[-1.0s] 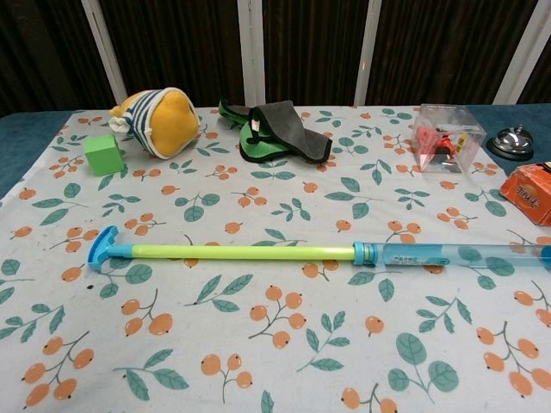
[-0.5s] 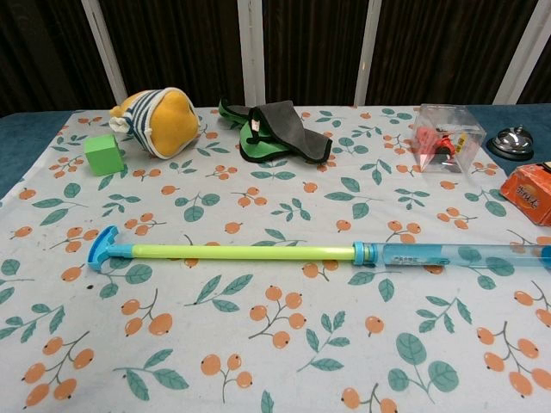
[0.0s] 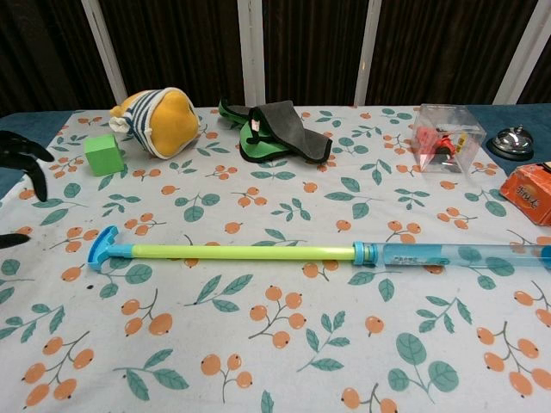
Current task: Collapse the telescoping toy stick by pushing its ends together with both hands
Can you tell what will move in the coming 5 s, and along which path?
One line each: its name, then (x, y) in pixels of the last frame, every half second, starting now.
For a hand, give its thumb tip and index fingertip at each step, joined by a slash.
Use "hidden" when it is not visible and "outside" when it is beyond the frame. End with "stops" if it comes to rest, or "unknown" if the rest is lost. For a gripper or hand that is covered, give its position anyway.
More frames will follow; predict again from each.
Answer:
green and blue telescoping toy stick: (334, 253) (334, 253) (334, 253) (335, 252) (338, 249) (341, 245) (337, 244) (330, 243) (323, 241) (321, 244) (322, 245)
left robot hand: (29, 238)/(43, 200) (111, 253)/(116, 225) (125, 257)/(128, 237) (127, 260)/(128, 242) (128, 253)/(130, 236) (130, 242)/(130, 225) (125, 240)/(124, 224) (115, 238)/(114, 223) (107, 234)/(107, 219) stops
right robot hand: outside outside outside outside outside outside (537, 261)/(505, 194) (548, 271)/(522, 217) (540, 278)/(522, 235) (540, 280)/(531, 251) (539, 279)/(535, 256)

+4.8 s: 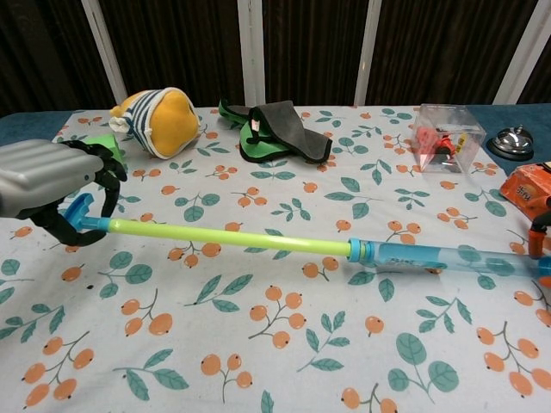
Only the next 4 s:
green and blue telescoping toy stick: (321, 246) (322, 244) (322, 240) (318, 234) (316, 231) (315, 229) (317, 231) (321, 237) (324, 252)
left robot hand: (104, 233)/(104, 219) (105, 233)/(105, 218) (110, 232)/(111, 216) (122, 232)/(121, 215) (137, 232)/(136, 215) (153, 230)/(151, 214) (166, 231)/(165, 215) (174, 238)/(176, 216) (169, 252)/(185, 204)
right robot hand: (540, 281)/(535, 257) (537, 277)/(535, 255) (523, 268)/(521, 246) (499, 256)/(497, 233) (478, 250)/(476, 227) (457, 249)/(454, 225) (444, 252)/(442, 227) (440, 255)/(436, 229) (443, 258)/(429, 225)

